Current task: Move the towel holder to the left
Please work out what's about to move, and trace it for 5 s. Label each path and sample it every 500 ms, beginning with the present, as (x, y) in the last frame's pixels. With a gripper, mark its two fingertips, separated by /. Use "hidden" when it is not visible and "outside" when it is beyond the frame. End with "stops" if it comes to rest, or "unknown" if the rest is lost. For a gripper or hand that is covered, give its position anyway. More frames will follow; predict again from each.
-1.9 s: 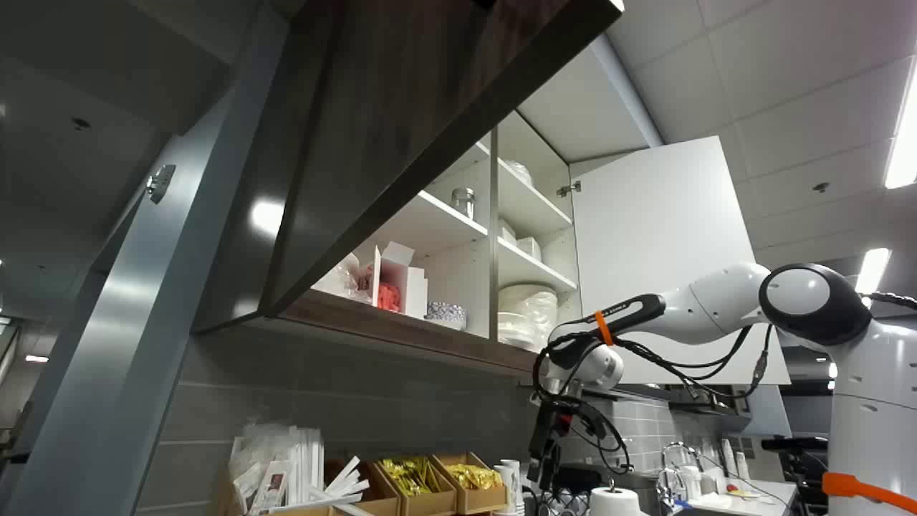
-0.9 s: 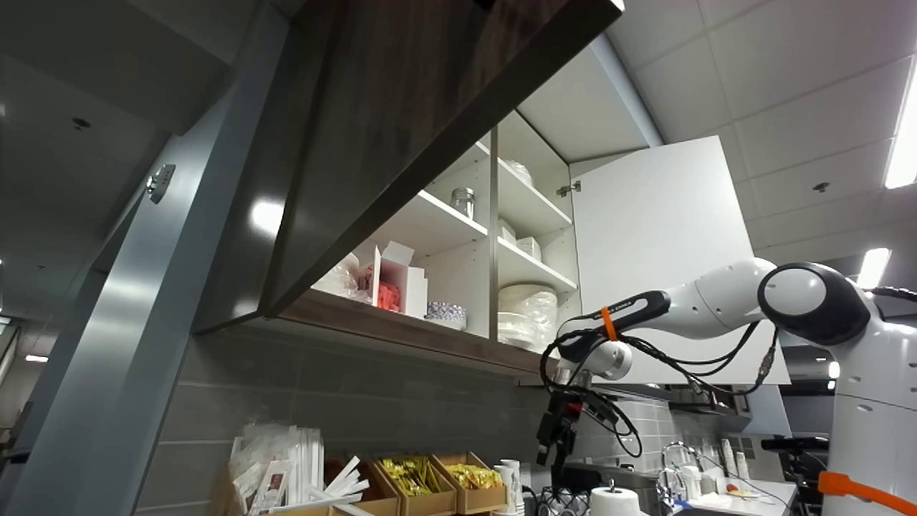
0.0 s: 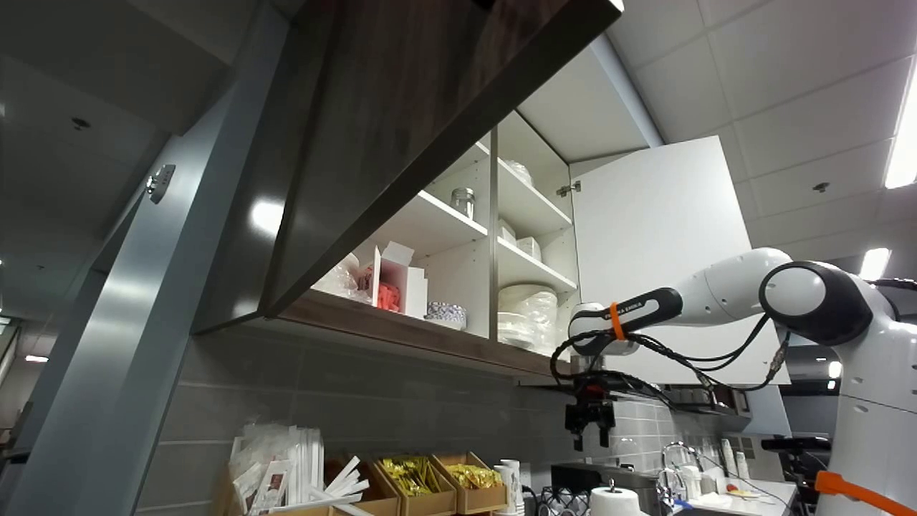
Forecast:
gripper: (603, 447)/(580, 451) (605, 447)/(579, 451) (619, 449)/(585, 450) (627, 459)/(591, 459) (625, 472)/(588, 471) (627, 472)/(590, 470) (624, 479)/(593, 478) (620, 486)/(598, 487) (610, 489)/(607, 489) stops

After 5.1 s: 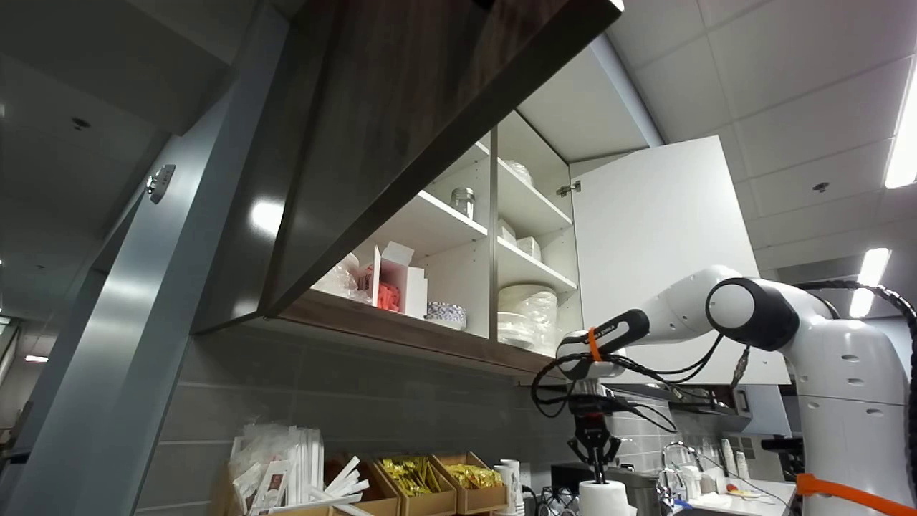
white paper towel roll on holder: (603, 500) (591, 496) (579, 492) (562, 491) (542, 493) (521, 494) (514, 498) (510, 503) (504, 506) stops
gripper: (603, 482)/(600, 483) (597, 471)/(594, 471) (583, 462)/(580, 462) (560, 454)/(557, 454) (536, 458)/(533, 458) (523, 468)/(521, 468) (513, 476)/(510, 476) (509, 488)/(507, 488) (507, 490)/(503, 489) (516, 481)/(493, 479) (529, 461)/(497, 456)

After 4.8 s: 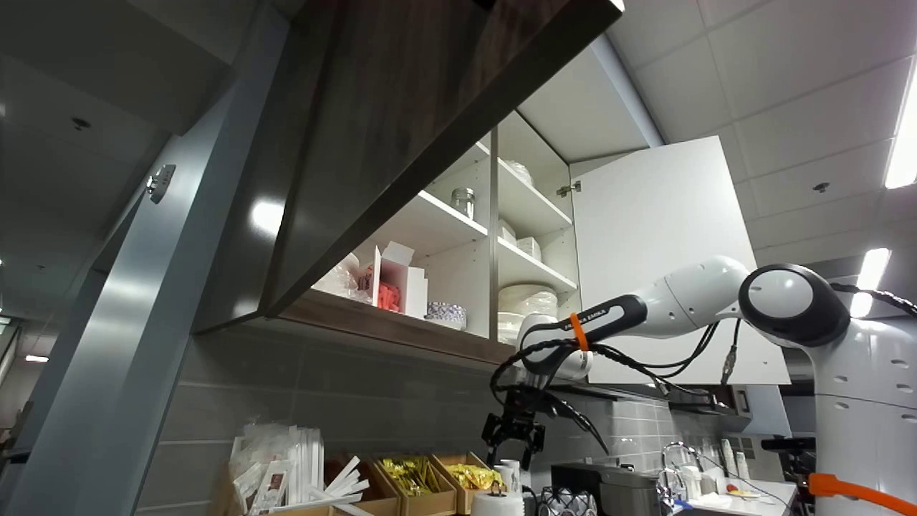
gripper: (523, 469)/(491, 465) (556, 454)/(523, 451) (609, 472)/(575, 475) outside outside outside outside outside outside outside outside

